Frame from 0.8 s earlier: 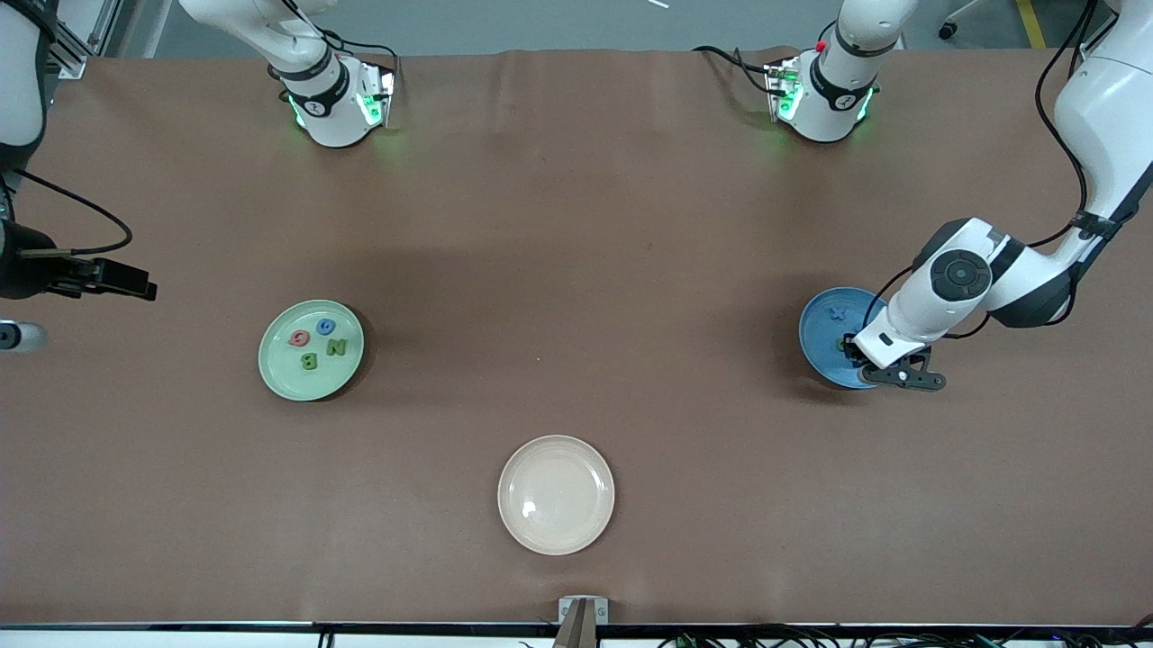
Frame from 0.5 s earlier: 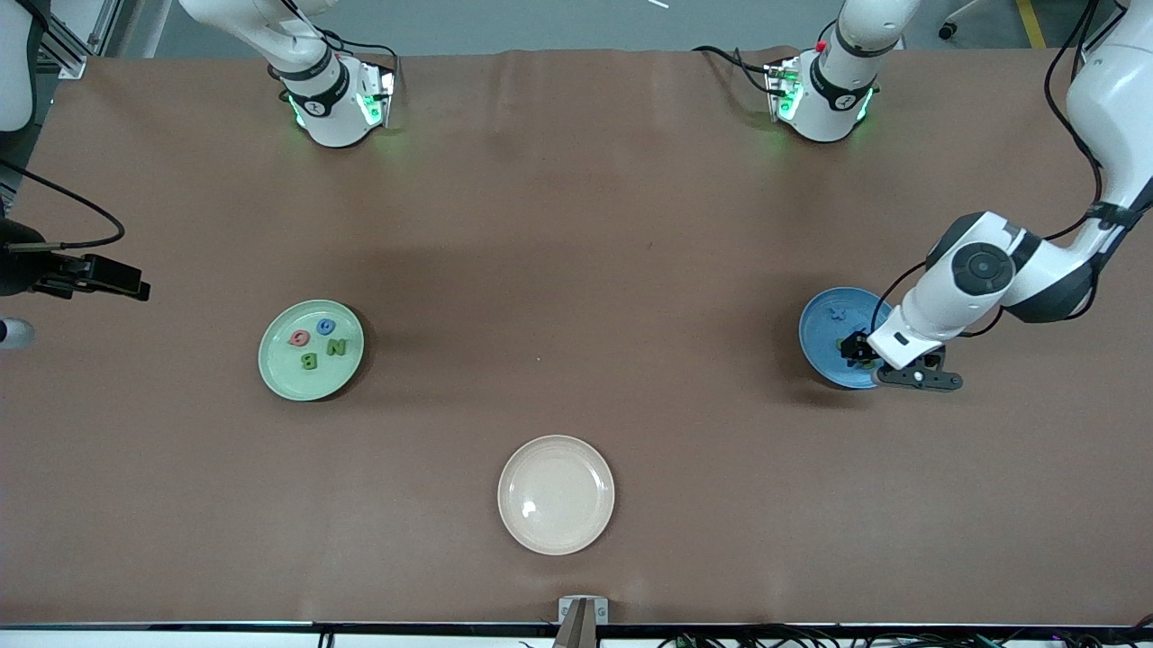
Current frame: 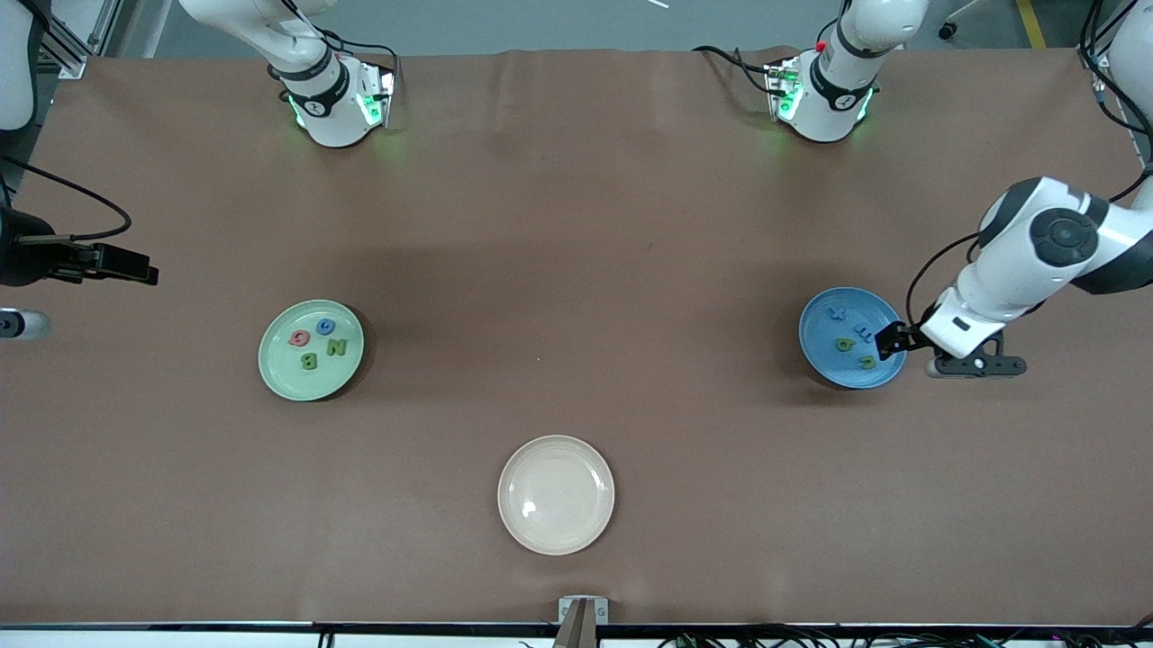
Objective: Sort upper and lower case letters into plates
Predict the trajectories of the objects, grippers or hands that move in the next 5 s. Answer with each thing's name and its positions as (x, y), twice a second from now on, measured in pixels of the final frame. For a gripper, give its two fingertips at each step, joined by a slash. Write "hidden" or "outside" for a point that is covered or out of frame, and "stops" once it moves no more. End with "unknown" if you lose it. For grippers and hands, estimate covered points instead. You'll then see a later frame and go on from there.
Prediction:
robot's left gripper: (885, 356)/(936, 356) (890, 350)/(941, 349) (890, 344)/(938, 344) (868, 332)/(919, 333) (933, 320)/(989, 315) (1016, 265)/(1086, 258) (1037, 257)/(1111, 249) (1038, 259)/(1111, 250) (1046, 260)/(1119, 251) (1034, 261)/(1107, 253) (1014, 255)/(1088, 250)
robot's right gripper: (86, 276)/(154, 277) (74, 263)/(143, 263) (68, 244)/(136, 244) (72, 226)/(140, 224) (62, 204)/(132, 202) (53, 198)/(124, 196) stops

